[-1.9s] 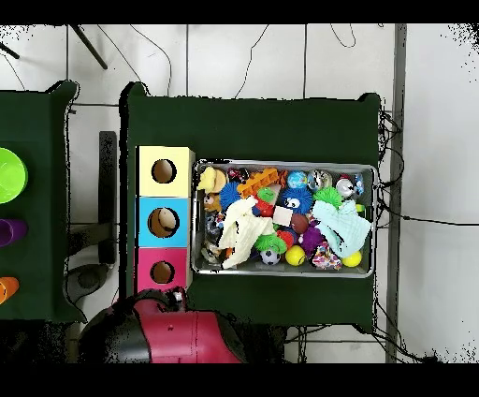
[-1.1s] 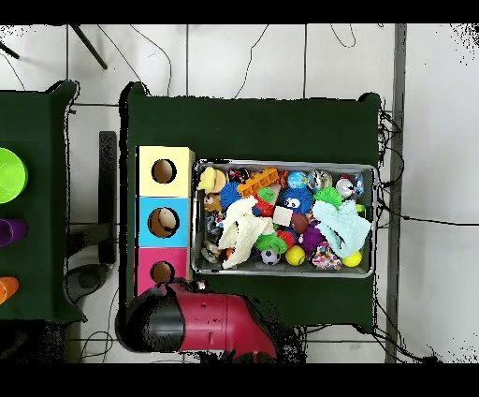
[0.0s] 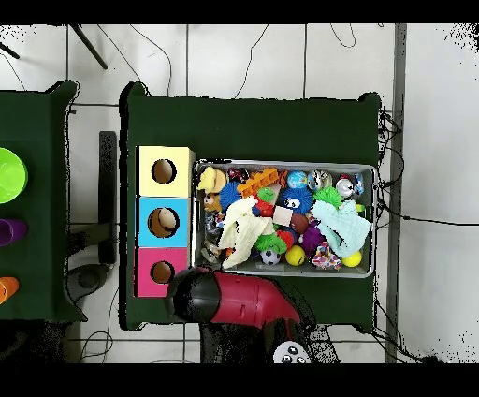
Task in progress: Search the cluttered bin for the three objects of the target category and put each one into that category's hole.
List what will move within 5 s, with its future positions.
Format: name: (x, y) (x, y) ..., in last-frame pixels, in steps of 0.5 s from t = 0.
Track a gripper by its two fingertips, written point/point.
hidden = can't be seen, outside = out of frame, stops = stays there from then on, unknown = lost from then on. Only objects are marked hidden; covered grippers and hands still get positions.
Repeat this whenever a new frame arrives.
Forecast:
gripper: (201, 276)/(217, 276) (200, 275)/(216, 274) (204, 270)/(219, 269) (206, 270)/(222, 269) (208, 269)/(224, 268) (210, 269)/(225, 269) (211, 269)/(226, 269) (209, 271)/(224, 270) (211, 272)/(225, 271) (214, 267)/(228, 266) (215, 267)/(230, 266)

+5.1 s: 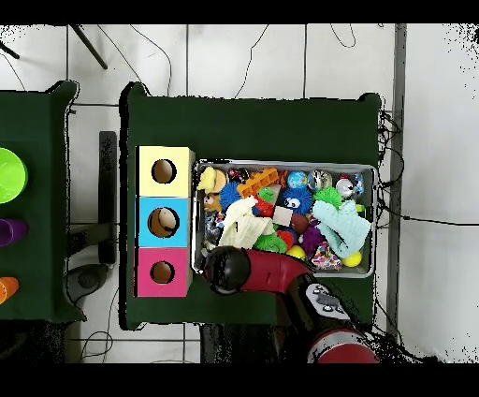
cream cloth: (244, 230) (244, 230) (244, 230) (245, 230) (246, 228) (247, 227) (247, 225) (247, 222) (248, 220) hidden hidden
silver patterned ball: (212, 253) (212, 253) (212, 253) (210, 251) (210, 249) (210, 249) (210, 248) (210, 247) (210, 245) (211, 243) (211, 241)
gripper: (215, 267)/(229, 266) (215, 265)/(229, 264) (216, 265)/(230, 263) (215, 262)/(229, 260) (212, 261)/(226, 260) (212, 261)/(225, 259) (210, 261)/(224, 259) (207, 257)/(221, 256) (208, 251)/(222, 249) (209, 249)/(222, 247) (210, 245)/(224, 243)

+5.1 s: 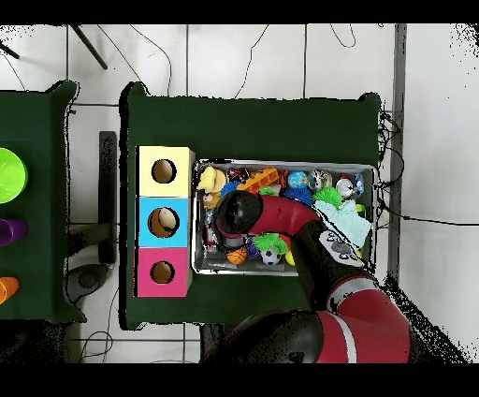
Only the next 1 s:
gripper: (210, 244)/(224, 243) (216, 231)/(230, 229) (222, 220)/(236, 219)

